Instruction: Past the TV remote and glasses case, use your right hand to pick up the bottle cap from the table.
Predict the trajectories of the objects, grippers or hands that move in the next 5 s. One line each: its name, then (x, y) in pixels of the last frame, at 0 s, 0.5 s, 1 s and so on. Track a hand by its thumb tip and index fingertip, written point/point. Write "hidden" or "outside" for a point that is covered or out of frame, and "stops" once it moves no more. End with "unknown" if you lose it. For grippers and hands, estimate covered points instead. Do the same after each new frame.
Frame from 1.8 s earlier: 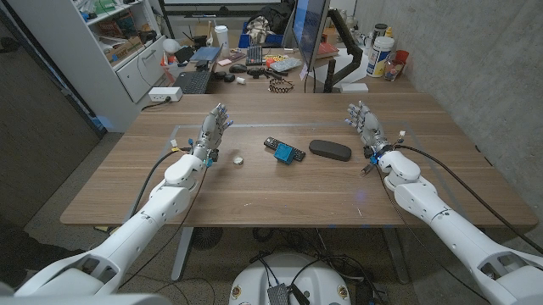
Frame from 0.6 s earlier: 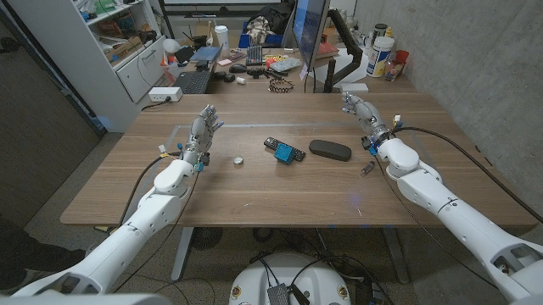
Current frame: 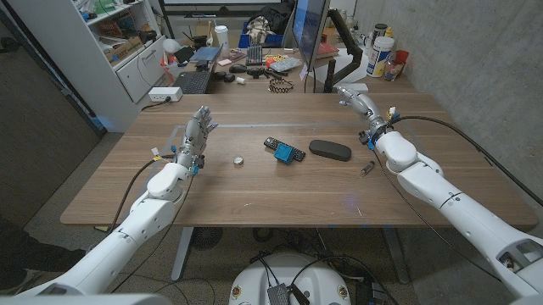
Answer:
left robot hand: (217, 125)/(209, 111) (211, 125)/(202, 112) (205, 125)/(196, 111) (200, 124)/(190, 111) (196, 124)/(186, 111) (192, 125)/(181, 112) (188, 126)/(177, 114) (186, 128)/(175, 115) (183, 129)/(172, 116) (182, 130)/(171, 118) (180, 132)/(169, 119)
right robot hand: (339, 103)/(339, 90) (335, 96)/(333, 84) (330, 89)/(328, 78) (322, 82)/(321, 71) (314, 73)/(313, 64) (307, 67)/(305, 57) (300, 64)/(292, 51) (292, 64)/(285, 50) (283, 65)/(279, 51) (272, 67)/(270, 53) (262, 72)/(258, 57)

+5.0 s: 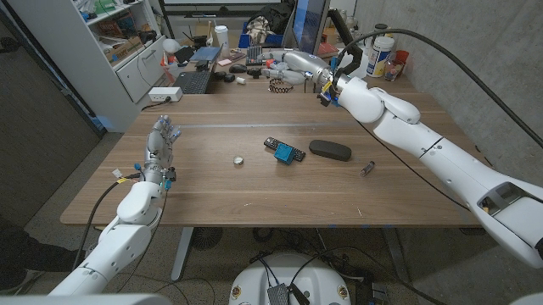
right robot hand: (261, 72)/(257, 58) (253, 78)/(248, 64) (248, 86)/(242, 72) (246, 93)/(239, 80) (245, 100)/(240, 88) (244, 105)/(239, 93) (242, 110)/(238, 98) (243, 116)/(238, 104) (244, 122)/(239, 111) (244, 128)/(238, 116) (242, 133)/(236, 121)

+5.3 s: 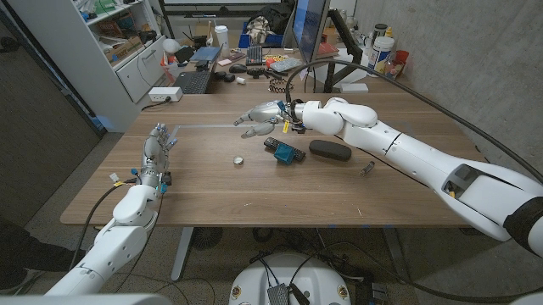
right robot hand: (241, 136)/(234, 124) (242, 140)/(232, 127) (242, 144)/(230, 131) (243, 148)/(229, 134) (243, 151)/(228, 137) (243, 154)/(227, 140) (243, 156)/(226, 143) (243, 158)/(226, 145) (245, 159)/(227, 149) (247, 162)/(229, 152) (249, 166)/(231, 157)

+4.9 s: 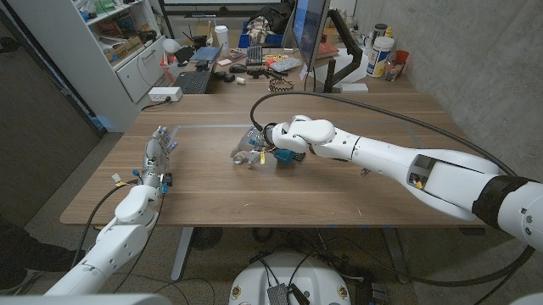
small silver bottle cap: (238, 161) (238, 161) (243, 163) (243, 163) (241, 160) (240, 156) (241, 151) (242, 147) (241, 142) (241, 137) (240, 132)
right robot hand: (249, 165)/(231, 156) (249, 168)/(234, 161) (247, 167)/(238, 164) (246, 167)/(239, 164) (244, 164)/(237, 160) (244, 160)/(236, 156) (244, 155)/(237, 151) (244, 152)/(237, 147) (243, 147)/(236, 142) (243, 142)/(236, 137) (242, 137)/(235, 132)

